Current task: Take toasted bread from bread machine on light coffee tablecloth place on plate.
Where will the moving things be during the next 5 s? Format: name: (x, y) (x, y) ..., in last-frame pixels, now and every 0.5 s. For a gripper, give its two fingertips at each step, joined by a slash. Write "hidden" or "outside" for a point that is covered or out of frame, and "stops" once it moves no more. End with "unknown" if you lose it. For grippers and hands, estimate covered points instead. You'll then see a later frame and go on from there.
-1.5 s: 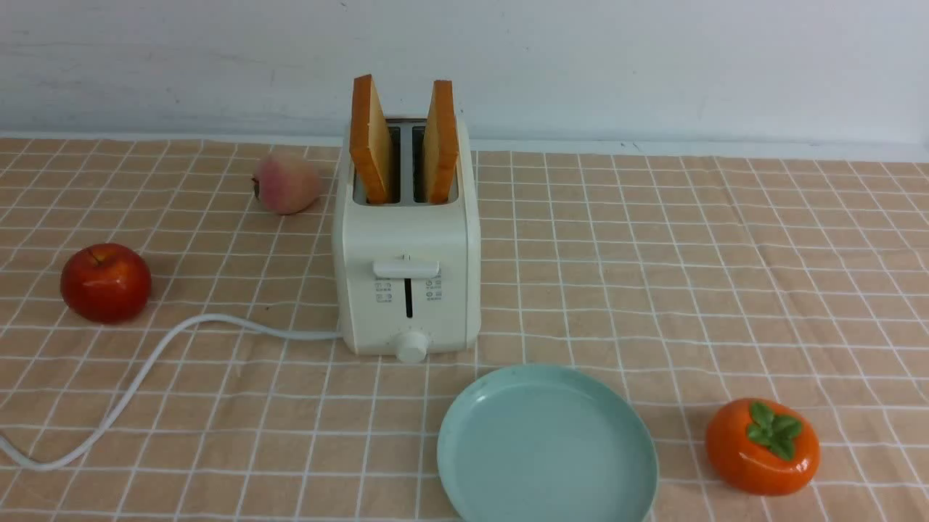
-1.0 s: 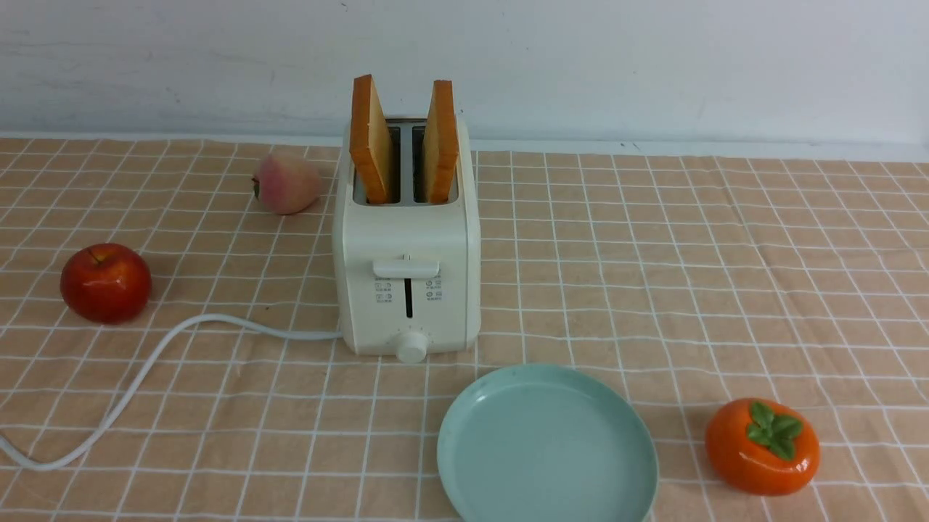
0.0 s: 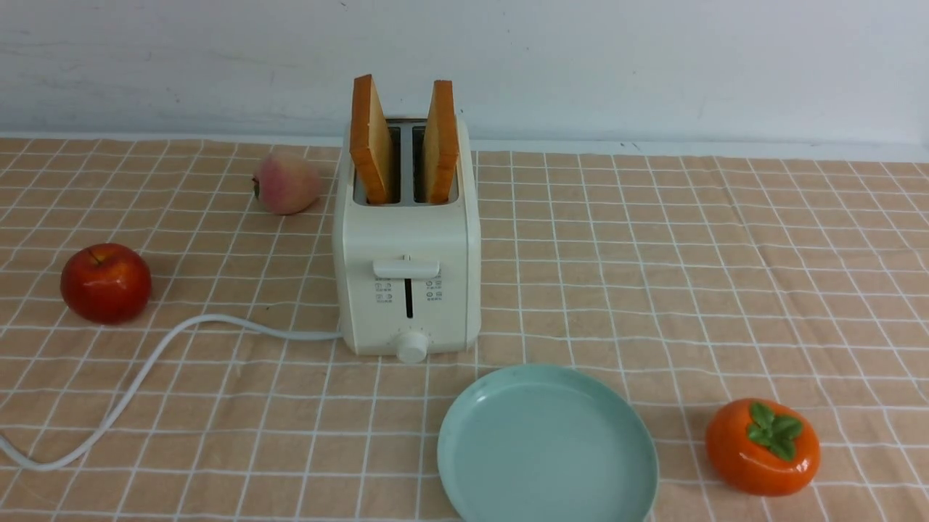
toasted bread slice: (441, 142) (441, 142) (441, 142) (441, 142) (441, 142) (441, 142) (441, 142) (441, 142) (441, 142) (444, 130) (691, 3)
robot's left gripper: outside outside outside/(7, 505) outside outside outside outside outside/(20, 371) (1, 393)/(42, 377) stops
robot's right gripper: outside outside outside outside outside outside outside (584, 156)/(610, 161) (413, 113)/(458, 118) (442, 109)/(449, 110) outside

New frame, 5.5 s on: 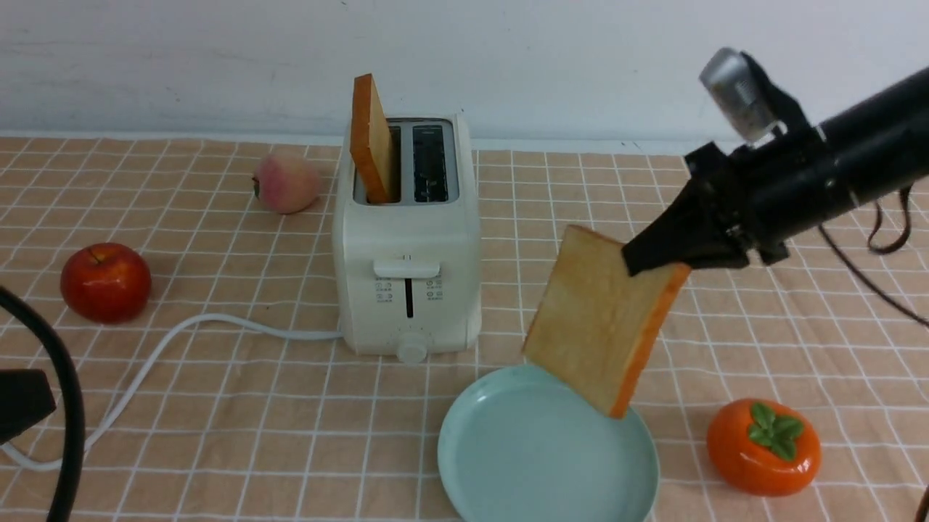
toasted bread slice: (605, 319) (546, 448) (559, 464) (559, 464) (559, 464) (559, 464) (559, 464) (559, 464) (545, 454) stops
toasted bread slice: (370, 141) (370, 141) (370, 141) (369, 139) (367, 134) (365, 129) (419, 118) (534, 369) (555, 429) (543, 429) (531, 440)
robot's left gripper: (2, 407)/(43, 392) (9, 411)/(49, 395) (48, 269)/(80, 250) (276, 132)/(334, 119) (334, 149)/(390, 138) (354, 143)/(366, 141) (308, 9)/(324, 6) (480, 426)/(489, 423) (540, 461)/(552, 459) (501, 443)/(567, 432) (425, 413)/(495, 419)
robot's right gripper: (629, 256)/(633, 260) (539, 416)/(559, 415) (565, 220)/(600, 197) (695, 166)/(735, 132) (712, 203)/(765, 179) (712, 201)/(765, 176) (711, 199)/(765, 175) (712, 205)/(765, 180) stops

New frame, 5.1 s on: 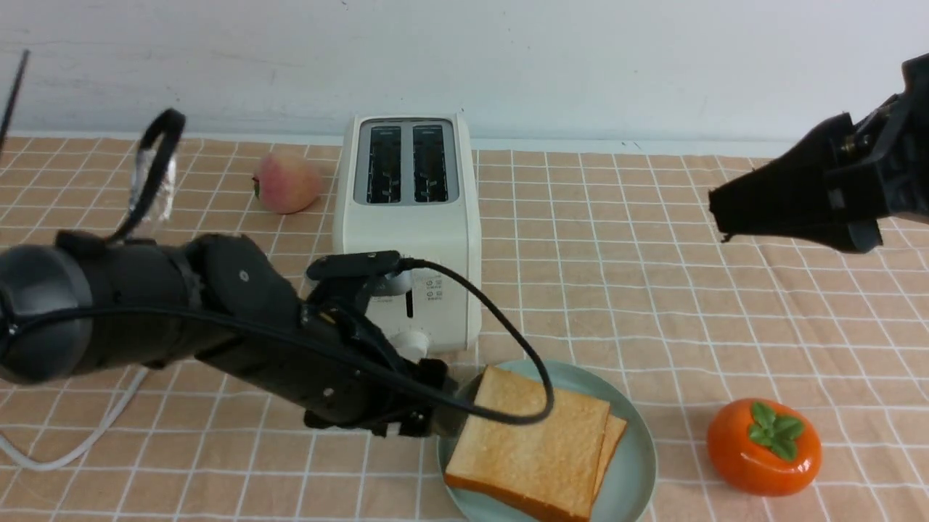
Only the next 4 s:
robot's left gripper: (399, 418)/(463, 423) (255, 356)/(257, 356) (110, 513)/(110, 513) outside outside outside outside outside outside
robot's right gripper: (712, 213)/(764, 187) (887, 253)/(901, 251) outside outside outside stops

